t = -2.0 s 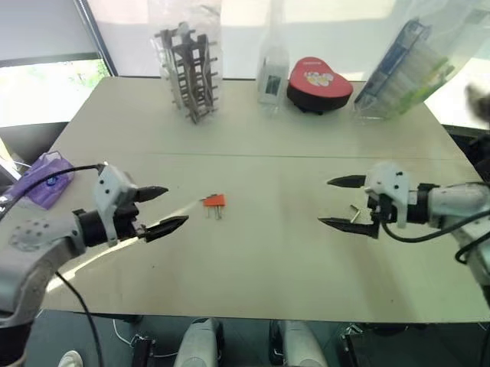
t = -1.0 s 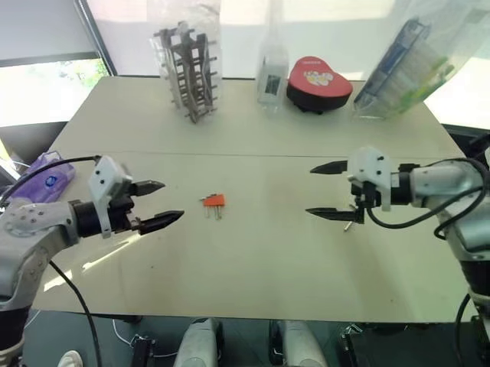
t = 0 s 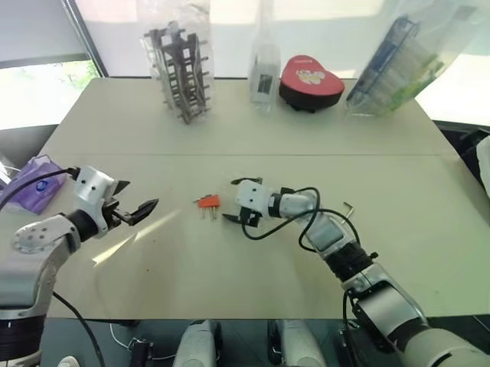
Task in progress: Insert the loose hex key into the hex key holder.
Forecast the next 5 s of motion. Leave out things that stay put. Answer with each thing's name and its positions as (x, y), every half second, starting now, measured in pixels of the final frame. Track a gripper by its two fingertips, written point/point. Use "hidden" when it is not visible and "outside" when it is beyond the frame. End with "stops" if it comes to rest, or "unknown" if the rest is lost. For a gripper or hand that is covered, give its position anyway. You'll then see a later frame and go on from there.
orange hex key holder with keys: (208, 204) (206, 205) (204, 205) (198, 207) (216, 195) (228, 165) (230, 153) (231, 156) (237, 158) (234, 158) (248, 159)
left gripper: (130, 182)/(158, 200) (129, 185)/(158, 201) (128, 186)/(158, 203) (129, 186)/(158, 202) (143, 173)/(171, 190) (193, 148)/(212, 168) (221, 140)/(232, 158) (230, 146)/(236, 158) (238, 153)/(241, 158) (234, 154)/(237, 158) (250, 156)/(253, 160)
right gripper: (230, 183)/(222, 215) (222, 186)/(212, 217) (216, 189)/(207, 217) (209, 200)/(204, 214) (226, 188)/(224, 201) (240, 155)/(240, 171) (243, 142)/(244, 160) (242, 141)/(243, 164) (245, 135)/(244, 172) (317, 148)/(296, 174) (364, 164)/(344, 193)

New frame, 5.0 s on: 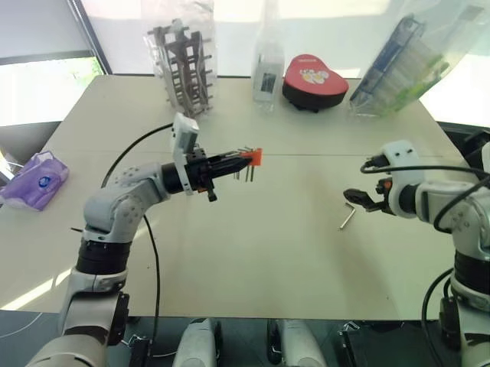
orange hex key holder with keys: (248, 159) (251, 160) (253, 160) (256, 161) (257, 142) (240, 144) (240, 138) stops
silver hex key: (349, 215) (347, 207) (345, 199) (334, 160) (277, 109) (260, 100) (256, 96) (256, 97) (256, 102) stops
left gripper: (250, 156)/(253, 160) (252, 157)/(255, 160) (255, 157)/(258, 161) (258, 157)/(261, 161) (259, 138)/(262, 141) (242, 140)/(245, 144) (241, 135)/(244, 138) (243, 133)/(247, 137) stops
right gripper: (364, 164)/(344, 193) (355, 171)/(340, 192) (346, 179)/(336, 192) (332, 156)/(328, 167) (281, 96)/(276, 102) (261, 91)/(256, 95) (258, 84)/(253, 88) (258, 87)/(253, 91) (258, 91)/(253, 95) stops

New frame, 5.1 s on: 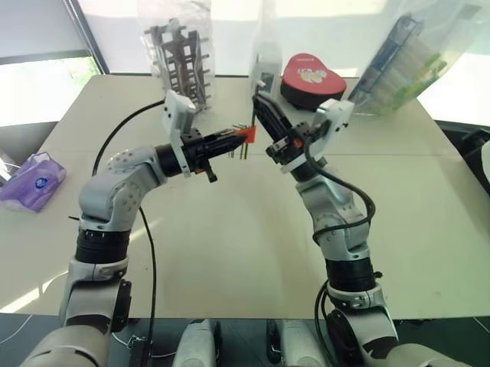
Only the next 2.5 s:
orange hex key holder with keys: (242, 137) (248, 141) (255, 146) (263, 151) (278, 187) (279, 209)
silver hex key: (255, 105) (260, 119) (267, 135) (273, 151) (287, 188) (289, 211)
left gripper: (245, 133)/(248, 137) (250, 137)/(254, 141) (257, 142)/(260, 145) (264, 146)/(267, 150) (261, 174)/(272, 182) (241, 185)/(261, 201)
right gripper: (257, 93)/(253, 97) (278, 115)/(269, 120) (303, 142)/(290, 149) (328, 169)/(311, 178) (342, 167)/(322, 177) (342, 167)/(322, 177)

